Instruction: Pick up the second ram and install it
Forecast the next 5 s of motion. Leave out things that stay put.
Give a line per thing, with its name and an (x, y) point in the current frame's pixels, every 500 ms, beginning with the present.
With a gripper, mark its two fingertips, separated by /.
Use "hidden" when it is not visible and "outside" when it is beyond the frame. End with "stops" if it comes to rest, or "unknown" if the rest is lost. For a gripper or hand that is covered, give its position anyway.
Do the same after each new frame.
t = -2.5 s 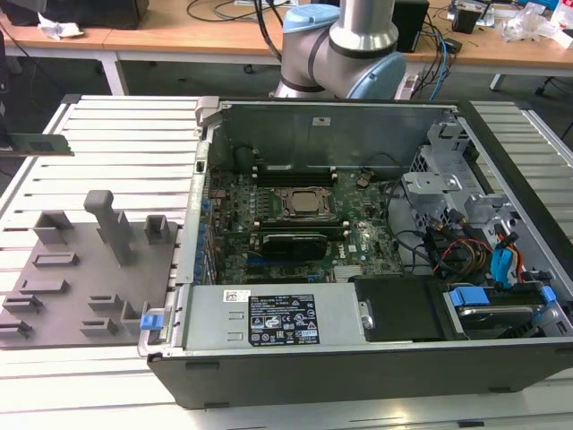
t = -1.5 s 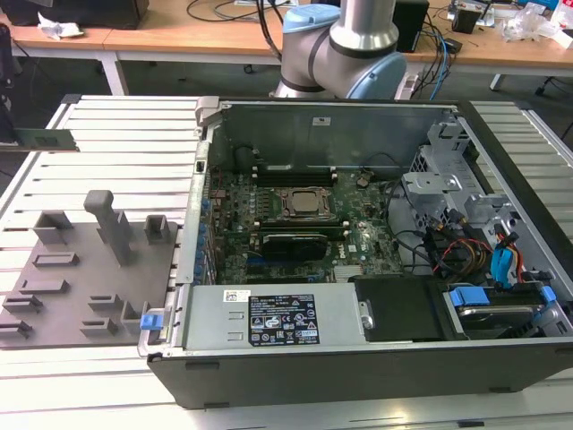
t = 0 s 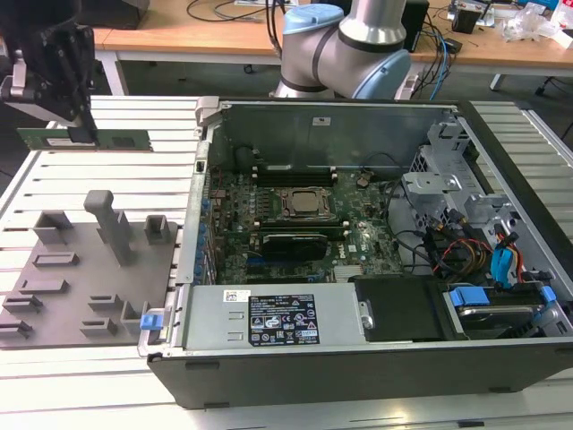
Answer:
green RAM stick: (85, 140) (99, 140) (113, 140) (137, 140) (164, 140) (177, 140) (192, 139) (207, 139) (223, 139) (240, 138) (256, 138)
black two-finger gripper: (81, 143)/(86, 138) (95, 143)/(100, 138) (111, 143)/(114, 138) (135, 143)/(138, 138) (161, 143)/(164, 138) (175, 143)/(177, 137) (189, 142)/(192, 137) (204, 142)/(207, 137) (221, 142)/(223, 137) (238, 142)/(240, 137) (255, 142)/(256, 136)

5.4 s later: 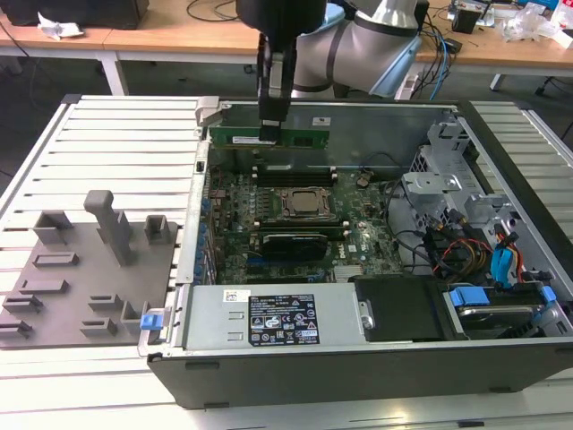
green RAM stick: (269, 138) (286, 138) (293, 135) (298, 135) (302, 137) (301, 142) (301, 147) (301, 152) (302, 155) (304, 157) (305, 160)
black two-finger gripper: (269, 142)/(269, 136) (286, 141)/(286, 135) (293, 138)/(294, 133) (298, 138)/(299, 133) (303, 140)/(304, 134) (302, 145)/(303, 139) (302, 150)/(303, 145) (302, 155)/(303, 150) (303, 158)/(304, 152) (305, 160)/(305, 155) (306, 163)/(307, 157)

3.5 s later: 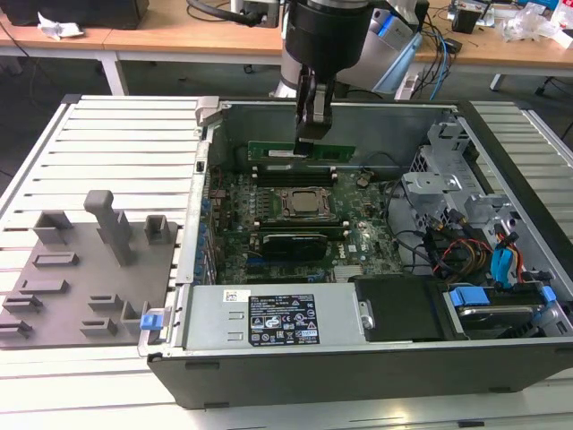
green RAM stick: (301, 152) (302, 155) (304, 157) (305, 160) (306, 163) (306, 170) (306, 174) (305, 178) (304, 181) stops
black two-finger gripper: (302, 155)/(303, 150) (303, 158)/(304, 152) (305, 160)/(305, 155) (306, 163)/(307, 157) (307, 166)/(308, 161) (306, 173)/(307, 167) (306, 177)/(307, 172) (305, 181)/(306, 176) (305, 185)/(306, 180) stops

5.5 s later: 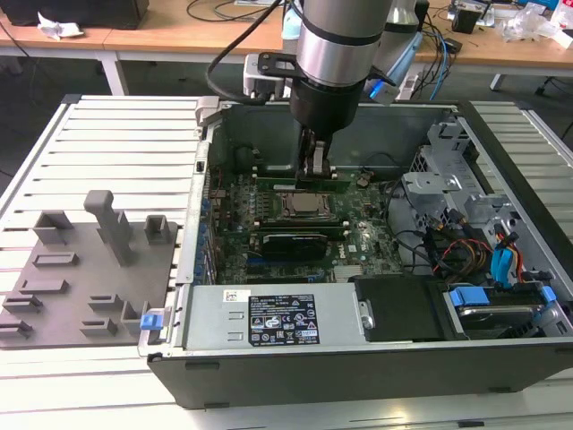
green RAM stick: (303, 185) (303, 185) (304, 187) (304, 190) (303, 194) (303, 197) (303, 199) (303, 202) (303, 206) (303, 210) (303, 214)
black two-finger gripper: (304, 189)/(304, 184) (304, 188)/(305, 182) (305, 189)/(306, 184) (305, 192)/(306, 187) (304, 196)/(305, 191) (304, 199)/(305, 194) (304, 202)/(305, 197) (304, 205)/(305, 199) (304, 208)/(305, 203) (304, 212)/(305, 207) (304, 216)/(305, 211)

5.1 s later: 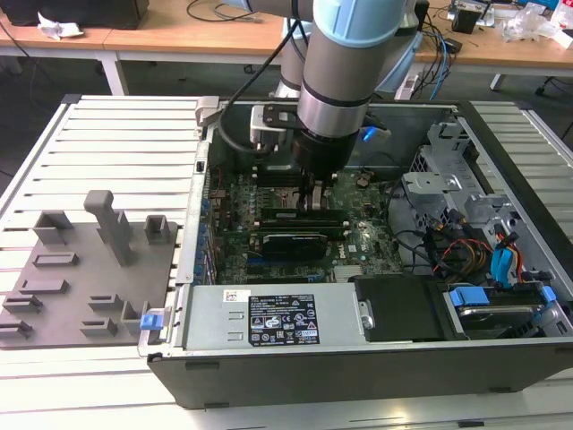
black two-finger gripper: (304, 217)/(305, 211) (304, 219)/(305, 214) (304, 221)/(305, 216) (304, 222)/(305, 217) (304, 223)/(305, 217) (304, 223)/(305, 218) (304, 224)/(305, 218) (304, 224)/(305, 217) (305, 218)/(306, 210) (306, 205)/(307, 199) (325, 211)/(326, 206)

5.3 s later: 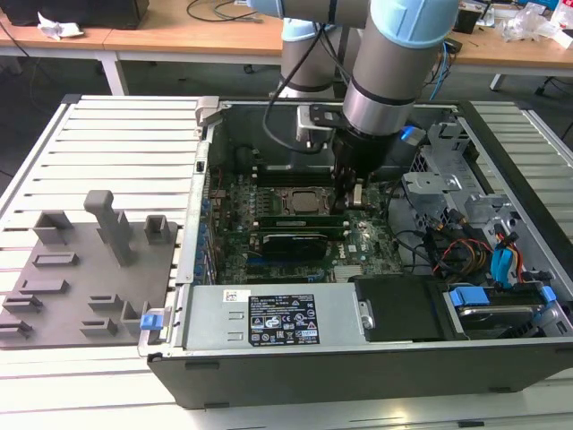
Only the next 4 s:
black two-finger gripper: (337, 215)/(337, 211) (332, 216)/(332, 211) (327, 217)/(327, 212) (309, 216)/(310, 212) (292, 217)/(293, 213) (282, 220)/(283, 215) (287, 217)/(288, 212) (296, 212)/(297, 208) (301, 210)/(302, 205)

